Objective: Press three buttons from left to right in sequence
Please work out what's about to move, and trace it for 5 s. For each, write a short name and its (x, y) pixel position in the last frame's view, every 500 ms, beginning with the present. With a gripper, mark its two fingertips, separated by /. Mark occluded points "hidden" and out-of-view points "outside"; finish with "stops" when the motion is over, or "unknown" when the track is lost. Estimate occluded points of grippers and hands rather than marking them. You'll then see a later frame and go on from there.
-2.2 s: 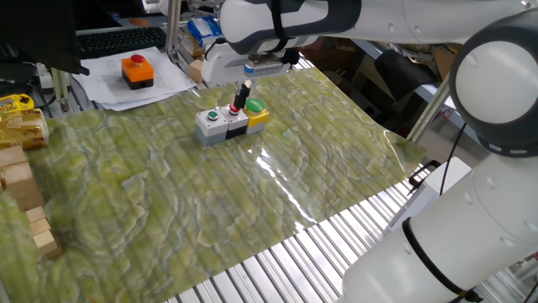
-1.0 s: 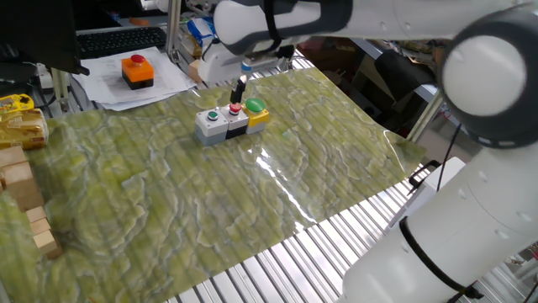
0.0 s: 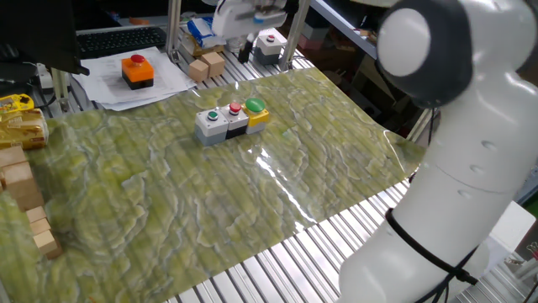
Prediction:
gripper: (242, 63)/(242, 63) (252, 49)/(252, 49) (253, 45)/(253, 45) (253, 47)/(253, 47) (253, 47)/(253, 47) (255, 46)/(255, 46) (255, 53)/(255, 53) (254, 65)/(254, 65) (252, 71)/(252, 71) (250, 76)/(250, 76) (251, 77)/(251, 77)

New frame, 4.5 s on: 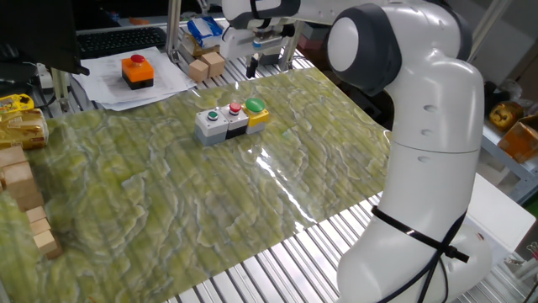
gripper: (250, 76)/(250, 76) (251, 77)/(251, 77) (252, 78)/(252, 78) (257, 88)/(257, 88) (254, 97)/(254, 97) (253, 101)/(253, 101) (252, 99)/(252, 99) (253, 100)/(253, 100) (251, 87)/(251, 87) (244, 86)/(244, 86) (239, 98)/(239, 98)

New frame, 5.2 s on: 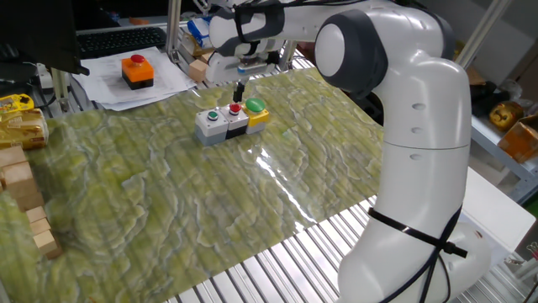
gripper: (237, 100)/(237, 100) (234, 102)/(234, 102) (233, 101)/(233, 101) (235, 99)/(235, 99) (233, 86)/(233, 86) (220, 92)/(220, 92) (220, 92)/(220, 92) (220, 92)/(220, 92) (223, 93)/(213, 95) (221, 107)/(192, 109) (217, 112)/(188, 114)

